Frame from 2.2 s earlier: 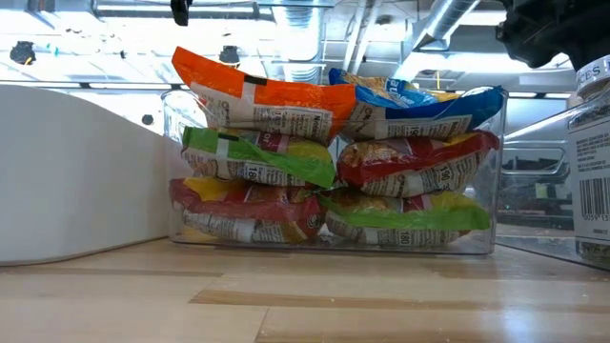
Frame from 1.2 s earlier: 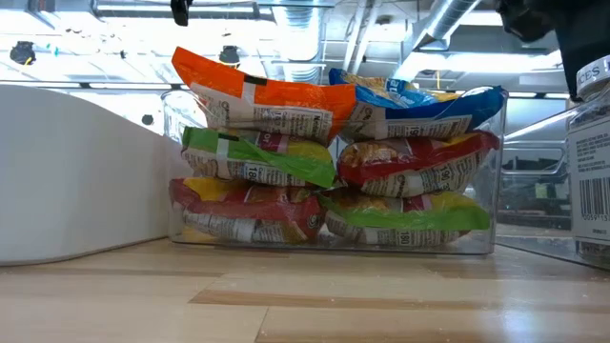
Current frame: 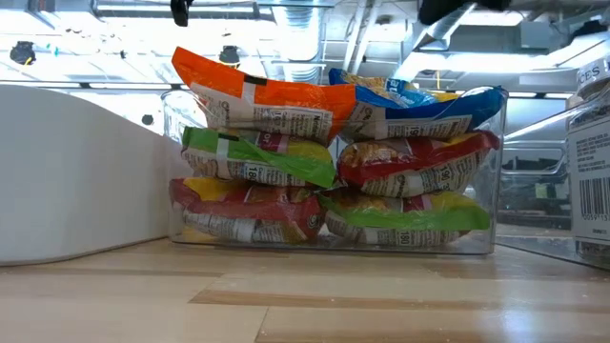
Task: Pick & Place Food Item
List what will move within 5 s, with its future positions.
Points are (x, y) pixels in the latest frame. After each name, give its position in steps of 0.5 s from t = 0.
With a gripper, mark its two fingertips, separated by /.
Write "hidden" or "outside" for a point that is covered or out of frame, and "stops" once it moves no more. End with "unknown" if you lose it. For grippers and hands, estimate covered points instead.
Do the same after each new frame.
left gripper: outside (206, 0)/(181, 32) (206, 0)/(181, 32) (216, 10)/(191, 40) (241, 35)/(214, 61) (259, 67)/(227, 89) (246, 98)/(212, 122) (231, 33)/(196, 73) (203, 53)/(169, 94) (176, 76)/(148, 118) (162, 78)/(137, 123)
right gripper: (422, 23)/(456, 10) (392, 68)/(455, 73) (398, 91)/(447, 95) (415, 84)/(449, 89) (445, 32)/(466, 42) (457, 11)/(473, 24) (457, 11)/(473, 25) outside outside outside outside

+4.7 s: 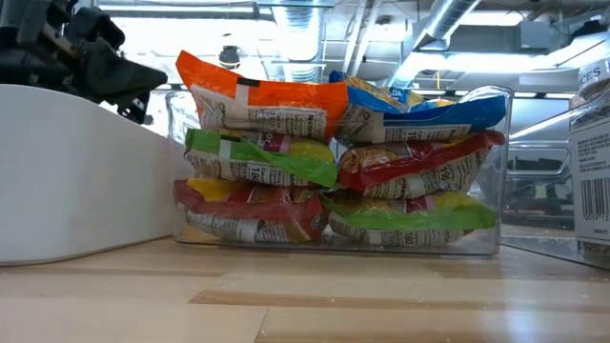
left gripper: (167, 77)/(141, 122) (158, 79)/(133, 124) (151, 75)/(128, 119) (152, 82)/(128, 120) (153, 87)/(130, 121) stops
right gripper: outside outside outside outside outside outside (504, 37)/(516, 100) (503, 50)/(515, 109) (502, 67)/(514, 120) (501, 73)/(514, 125) (501, 73)/(514, 125)

